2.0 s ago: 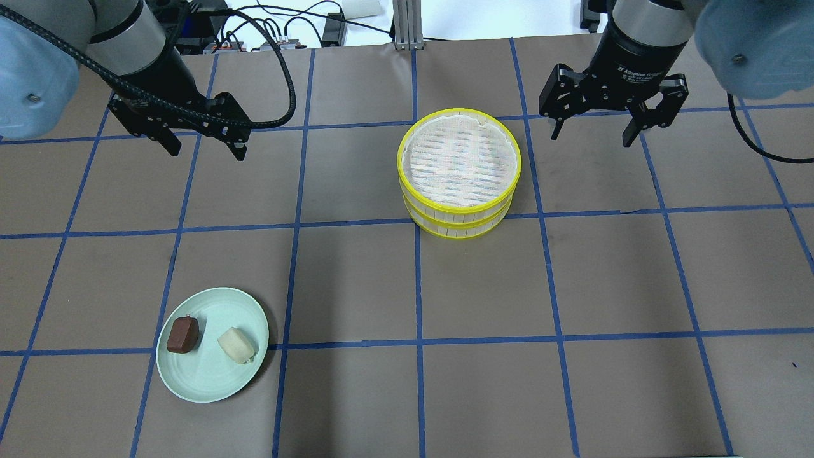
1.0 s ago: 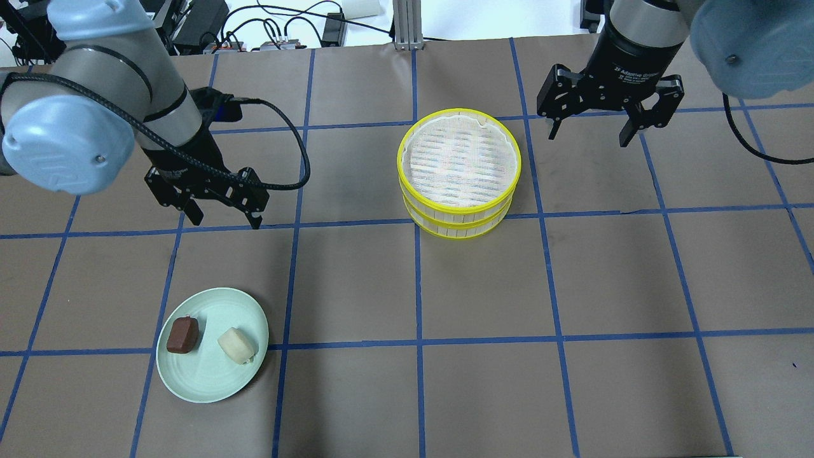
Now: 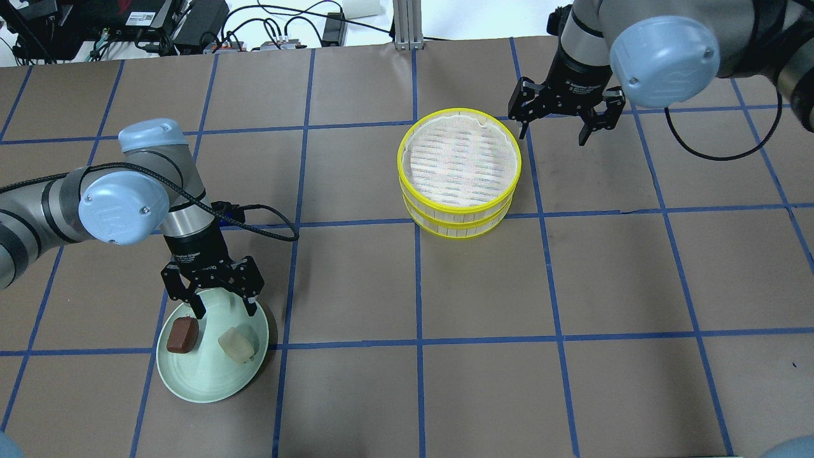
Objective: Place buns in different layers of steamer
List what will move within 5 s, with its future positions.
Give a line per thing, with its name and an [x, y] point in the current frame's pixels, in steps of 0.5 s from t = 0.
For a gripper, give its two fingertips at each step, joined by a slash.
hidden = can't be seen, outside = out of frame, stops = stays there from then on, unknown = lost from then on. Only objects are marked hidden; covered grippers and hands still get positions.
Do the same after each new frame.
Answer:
white bun: [237, 345] [237, 345] [237, 345] [238, 345] [240, 343] [222, 300] [240, 227] [312, 196] [388, 170] [423, 161] [425, 168]
yellow-rimmed steamer layer: [459, 167] [459, 167] [459, 167] [460, 167] [465, 160] [502, 152] [573, 157] [585, 160] [590, 163] stops
robot's left gripper: [204, 317]/[252, 314] [204, 332]/[249, 326] [212, 341]/[256, 334] [217, 344]/[254, 338] [231, 343]/[242, 341] [216, 301]/[221, 301] [229, 226]/[233, 226] [321, 177]/[324, 177] [398, 161]/[401, 160] [418, 159]/[420, 158] [422, 169]/[437, 162]
robot's right gripper: [522, 135]/[577, 142] [496, 151]/[545, 157] [499, 165]/[533, 168] [514, 166]/[524, 167] [524, 159]/[529, 159] [558, 147]/[563, 147] [630, 142]/[635, 141] [654, 144]/[659, 143] [654, 148]/[659, 147] stops

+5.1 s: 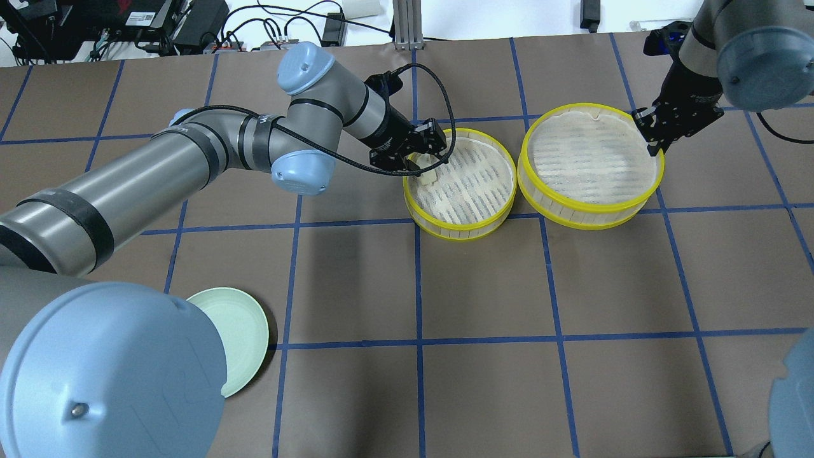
yellow-rimmed steamer layer: [591, 167] [589, 167] [557, 154] [488, 147] [463, 150] [460, 156] [460, 161] [462, 161] stops
robot's left gripper: [423, 172]/[444, 162] [423, 162]/[461, 142] [344, 163]/[390, 152] [231, 178]/[285, 181] [165, 235]/[216, 239] [129, 299]/[180, 299] [138, 319]/[186, 317] [155, 325]/[197, 322] [164, 327]/[203, 324] [174, 331]/[196, 330] [186, 323]/[192, 323]
robot's right gripper: [651, 151]/[656, 151] [649, 152]/[654, 151] [622, 146]/[626, 146] [543, 144]/[547, 144] [519, 151]/[524, 151] [517, 157]/[522, 157] [518, 166]/[522, 167] [519, 165]/[524, 165] [522, 157]/[527, 157] stops

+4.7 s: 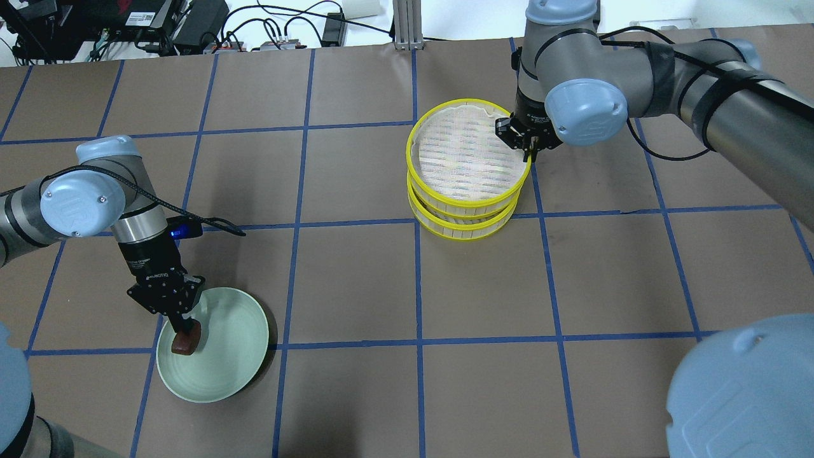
brown bun: [186, 336] [181, 308] [180, 282] [189, 265] [194, 259] [198, 257] [220, 246] [301, 208] [388, 166] [427, 146] [428, 146]
robot's left gripper: [181, 331]/[189, 330] [184, 311]/[189, 311] [175, 274]/[179, 274] [186, 257]/[190, 257] [191, 254]/[195, 254] [192, 253]/[196, 253] [210, 242]/[214, 242] [293, 204]/[297, 203] [386, 161]/[389, 160] [423, 140]/[426, 138] [427, 144]/[432, 141]
robot's right gripper: [527, 157]/[531, 157] [525, 162]/[529, 162] [526, 162]/[531, 162] [518, 162]/[523, 162] [517, 165]/[522, 165] [509, 158]/[535, 158] [527, 122]/[584, 127] [562, 122]/[625, 130] stops

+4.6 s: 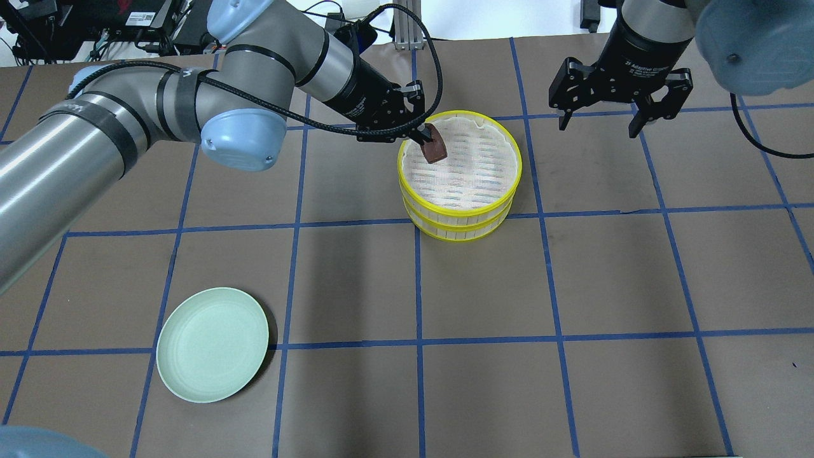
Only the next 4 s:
robot's left gripper: [425, 140]/[428, 138] [428, 145]/[432, 142] [423, 151]/[453, 127] [391, 147]/[435, 120] [297, 163]/[352, 156] [215, 172]/[277, 174] [188, 198]/[252, 199] [180, 215]/[244, 215] [179, 216]/[243, 216]

